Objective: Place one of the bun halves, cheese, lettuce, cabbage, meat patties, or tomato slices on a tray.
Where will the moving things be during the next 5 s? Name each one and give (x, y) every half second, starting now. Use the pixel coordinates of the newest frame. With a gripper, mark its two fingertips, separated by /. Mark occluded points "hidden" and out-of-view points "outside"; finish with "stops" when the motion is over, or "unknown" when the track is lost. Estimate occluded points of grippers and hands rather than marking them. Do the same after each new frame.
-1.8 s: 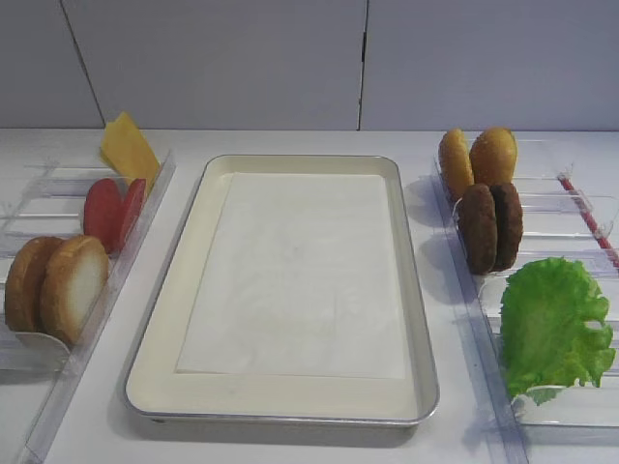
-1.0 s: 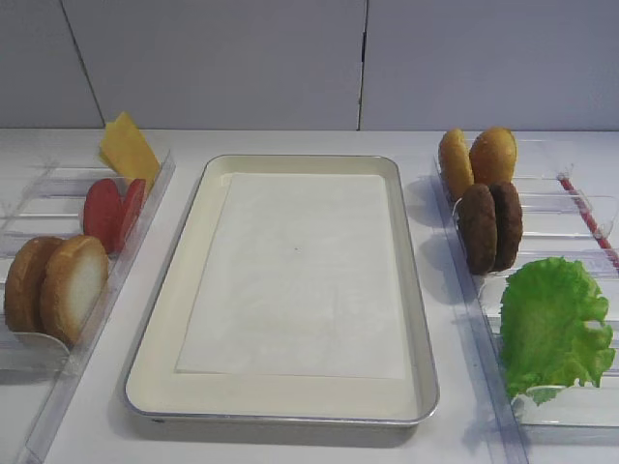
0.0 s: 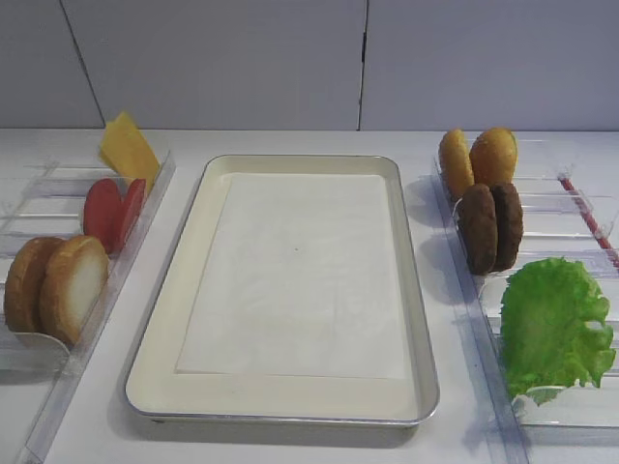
bun half with pale cut face: (74, 289) (74, 289) (74, 289) (74, 289) (74, 289) (74, 289) (76, 290) (77, 292) (74, 286) (71, 280) (87, 280)
robot's left gripper: outside outside outside (8, 214)/(63, 223) (48, 231)/(108, 241) (59, 247)/(116, 258) (53, 263)/(104, 275) (64, 266)/(90, 272) (66, 268)/(84, 272) (56, 256)/(75, 259) (64, 247)/(84, 250)

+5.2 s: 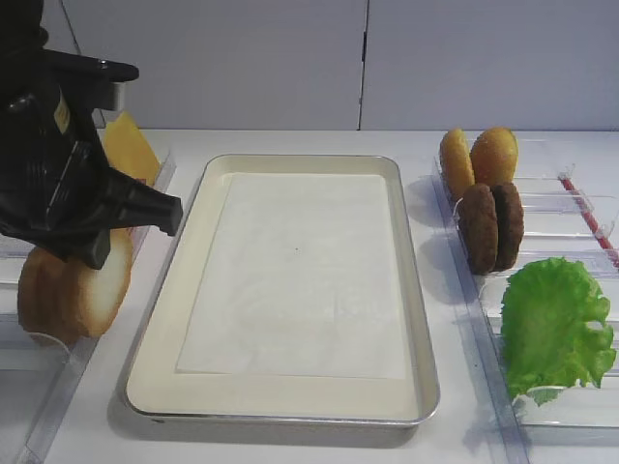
bun half with pale cut face: (96, 281) (214, 250) (295, 234) (321, 245) (333, 274) (314, 282) (310, 276) (308, 281) (307, 288) (305, 293) (300, 297)
robot's left gripper: (78, 251)/(97, 255) (198, 226)/(217, 226) (284, 230)/(301, 227) (302, 231)/(313, 222) (303, 268)/(313, 260) (280, 272)/(290, 264) (278, 268)/(287, 259) (284, 281)/(293, 272) (276, 284)/(285, 276) (275, 284)/(284, 275) (267, 291)/(293, 266)

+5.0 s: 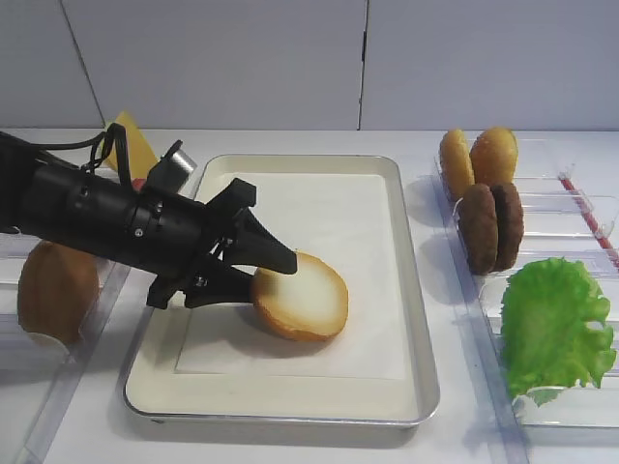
bun half with pale cut face: (300, 297) (300, 297) (295, 306) (292, 310) stops
robot's left gripper: (268, 292)/(292, 268) (264, 287)/(296, 260) (237, 286)/(274, 265) (180, 218)/(224, 205) (17, 140)/(74, 144) outside outside stops

